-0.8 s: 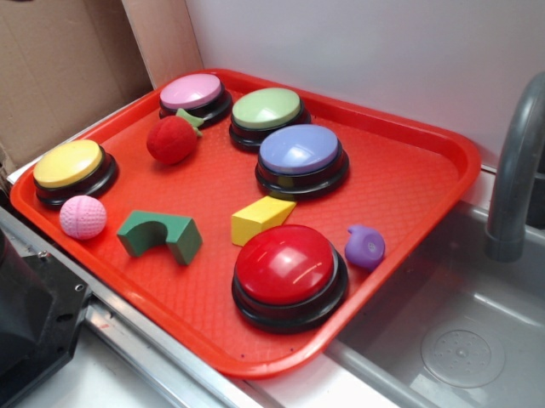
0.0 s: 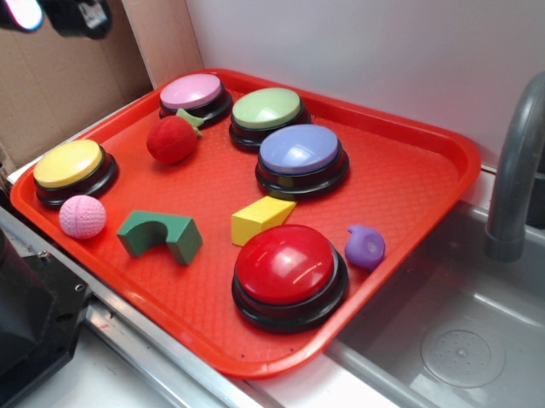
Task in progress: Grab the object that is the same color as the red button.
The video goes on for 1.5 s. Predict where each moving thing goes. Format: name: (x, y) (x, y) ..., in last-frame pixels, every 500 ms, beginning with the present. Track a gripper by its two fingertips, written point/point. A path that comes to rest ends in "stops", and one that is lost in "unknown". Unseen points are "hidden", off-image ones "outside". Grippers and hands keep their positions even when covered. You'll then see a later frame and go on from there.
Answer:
robot's right gripper: (33, 31)/(87, 33) (82, 79)/(140, 76) (121, 119)/(176, 118) (145, 149)/(196, 151)

